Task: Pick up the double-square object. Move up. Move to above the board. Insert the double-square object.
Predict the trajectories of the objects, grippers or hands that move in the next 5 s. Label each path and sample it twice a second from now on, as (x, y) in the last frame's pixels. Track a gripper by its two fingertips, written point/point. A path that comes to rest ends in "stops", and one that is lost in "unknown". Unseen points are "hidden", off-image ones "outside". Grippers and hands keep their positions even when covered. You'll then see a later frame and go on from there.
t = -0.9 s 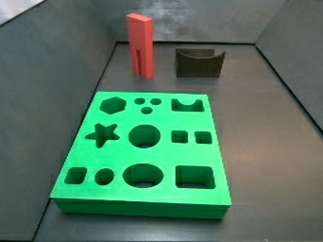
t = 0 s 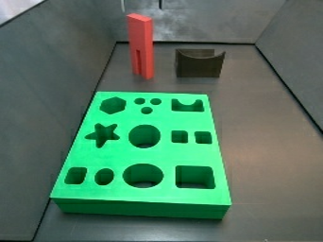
red double-square peg: (141, 46) (141, 46) (140, 46) (141, 46) (144, 41) (150, 28) (157, 14) (164, 4) (156, 0) (155, 0) (154, 6)
gripper: (161, 11)/(128, 14) (158, 33)/(127, 37) (148, 36)/(134, 38) (148, 37)/(134, 39) (150, 33)/(137, 36) (150, 12)/(135, 15) outside outside outside outside outside

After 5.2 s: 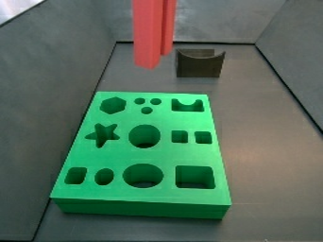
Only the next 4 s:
red double-square peg: (154, 9) (153, 13) (159, 18) (185, 35) (187, 43) (192, 64) (197, 84) (200, 93) (202, 94)
gripper: outside outside outside (202, 6)/outside (198, 21)/(196, 12) (214, 66)/(209, 53) (203, 89)/(200, 75) (217, 93)/(212, 79) (210, 104)/(206, 90)

